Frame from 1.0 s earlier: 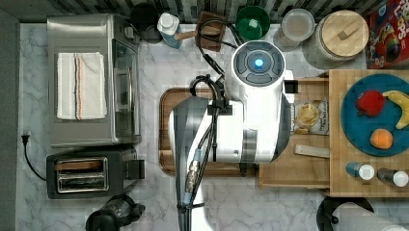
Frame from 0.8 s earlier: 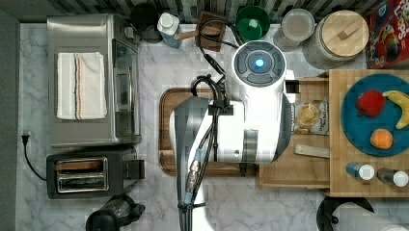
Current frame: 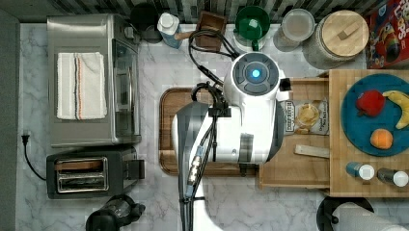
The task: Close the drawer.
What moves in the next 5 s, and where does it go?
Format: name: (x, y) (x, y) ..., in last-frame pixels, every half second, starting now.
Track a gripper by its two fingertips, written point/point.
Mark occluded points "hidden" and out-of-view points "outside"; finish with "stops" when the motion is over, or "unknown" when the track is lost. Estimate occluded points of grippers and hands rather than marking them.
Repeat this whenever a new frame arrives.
wooden drawer with black handle: (294, 132) (294, 132) (294, 132) (294, 132) (294, 132) (304, 132) (313, 132) (332, 132) (354, 132) (361, 132) (361, 132)
gripper: (246, 110)/(227, 97) (231, 123)/(203, 114) (206, 121)/(184, 123) (208, 118)/(203, 118) (233, 122)/(228, 123) (255, 119)/(249, 119) (260, 124)/(256, 125) (278, 125)/(273, 126) (303, 125)/(298, 126) (308, 123)/(303, 124) (308, 123)/(303, 124)

